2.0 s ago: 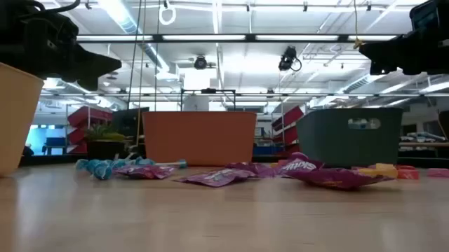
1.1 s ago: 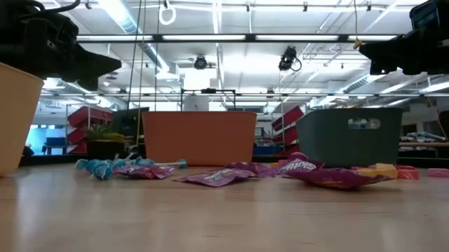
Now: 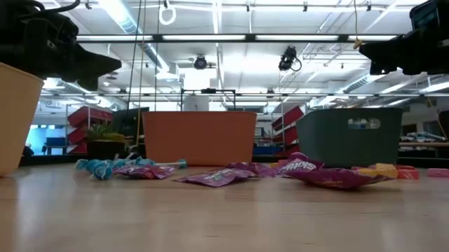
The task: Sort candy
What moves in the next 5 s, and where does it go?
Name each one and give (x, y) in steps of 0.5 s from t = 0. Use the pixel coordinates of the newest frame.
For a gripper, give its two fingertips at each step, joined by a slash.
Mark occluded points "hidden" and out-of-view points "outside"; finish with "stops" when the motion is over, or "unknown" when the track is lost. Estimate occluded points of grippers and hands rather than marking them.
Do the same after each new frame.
robot's left gripper: (119, 65)/(119, 64) (115, 26)/(114, 25) (108, 7)/(107, 6) (106, 4)/(106, 4) (119, 21)/(118, 21) outside (152, 23)/(152, 23) (140, 72)/(140, 72) (146, 87)/(146, 87) (146, 109)/(146, 109) (141, 123)/(141, 123)
robot's right gripper: (362, 50)/(362, 50) (365, 13)/(364, 13) outside outside outside outside outside outside (323, 0)/(323, 0) stops

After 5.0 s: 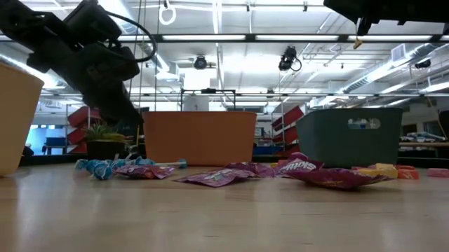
robot's left gripper: (141, 123)/(141, 123) (133, 138)/(133, 138) (117, 154)/(117, 154) (110, 159)/(110, 159) (104, 163)/(105, 162) (104, 163)/(105, 162) (103, 162)/(103, 161) (101, 163)/(97, 163) (102, 163)/(98, 163) (104, 162)/(101, 162) (106, 161)/(103, 161)

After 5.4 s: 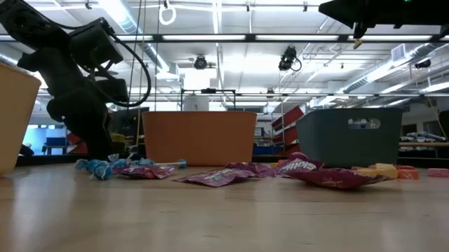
blue wrapped lollipop: (121, 163) (121, 163) (121, 163) (121, 163) (121, 163) (122, 162) (124, 162) (130, 158) (136, 147) (143, 128) (154, 107)
robot's left gripper: (113, 157)/(111, 157) (111, 159)/(109, 158) (109, 160)/(106, 159) (108, 161)/(105, 160) (106, 166)/(104, 166) (107, 169)/(105, 170) (106, 170)/(106, 170) (113, 163)/(113, 163) (122, 153)/(122, 153) (130, 133)/(130, 133) (142, 111)/(142, 111)

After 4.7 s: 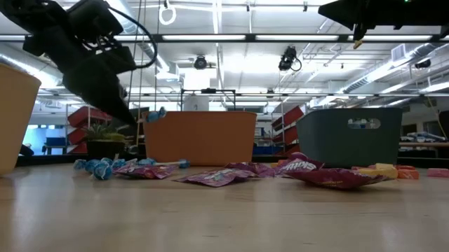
blue wrapped lollipop: (147, 118) (159, 99) (167, 81) (166, 63) (169, 63) (168, 80) (167, 89) (168, 94) (169, 100) (171, 106) (170, 111)
robot's left gripper: (134, 123)/(134, 123) (149, 104)/(149, 104) (157, 89)/(157, 89) (161, 67)/(161, 67) (161, 70)/(161, 70) (161, 85)/(161, 85) (160, 96)/(160, 96) (162, 99)/(162, 99) (165, 108)/(165, 108) (164, 111)/(165, 111) (163, 114)/(163, 114)

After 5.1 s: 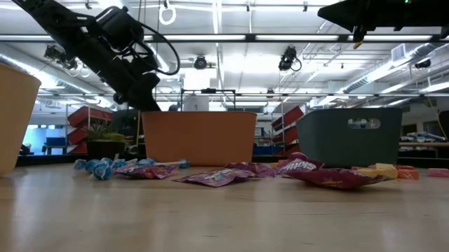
robot's left gripper: (161, 116)/(161, 116) (160, 117)/(160, 117) (161, 116)/(161, 116) (161, 115)/(162, 115) (161, 115)/(161, 115) (161, 115)/(161, 115) (161, 115)/(162, 115) (160, 115)/(162, 115) (165, 110)/(167, 110) (176, 93)/(178, 93) (181, 83)/(181, 81)

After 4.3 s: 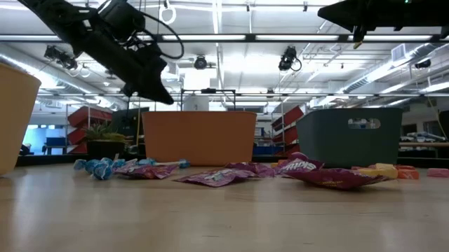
robot's left gripper: (171, 102)/(173, 102) (181, 85)/(183, 84) (170, 89)/(169, 88) (155, 105)/(154, 104) (153, 115)/(153, 115) (155, 123)/(155, 122) (156, 125)/(156, 124) (154, 130)/(154, 130) (159, 141)/(159, 141) (158, 149)/(159, 149) (159, 148)/(159, 148)

